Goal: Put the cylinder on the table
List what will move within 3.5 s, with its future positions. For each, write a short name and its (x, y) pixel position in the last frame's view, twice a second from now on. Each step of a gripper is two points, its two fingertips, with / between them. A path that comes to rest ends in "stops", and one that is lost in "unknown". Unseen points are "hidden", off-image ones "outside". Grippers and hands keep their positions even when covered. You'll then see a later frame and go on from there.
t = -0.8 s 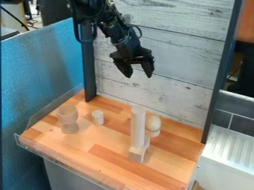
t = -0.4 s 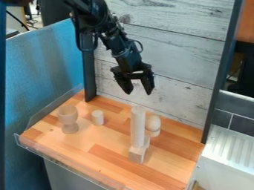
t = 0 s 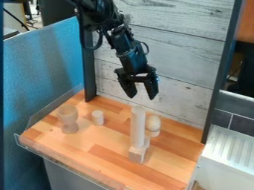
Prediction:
tall wooden cylinder: (138, 127) (138, 127) (138, 127) (138, 128) (137, 115) (132, 103) (130, 104) (130, 104)
black robot gripper: (132, 98)/(152, 99) (132, 107)/(153, 112) (132, 115)/(152, 121) (130, 119)/(146, 125) (129, 108)/(144, 112) (124, 97)/(139, 100) (122, 99)/(136, 100) (123, 99)/(135, 100)

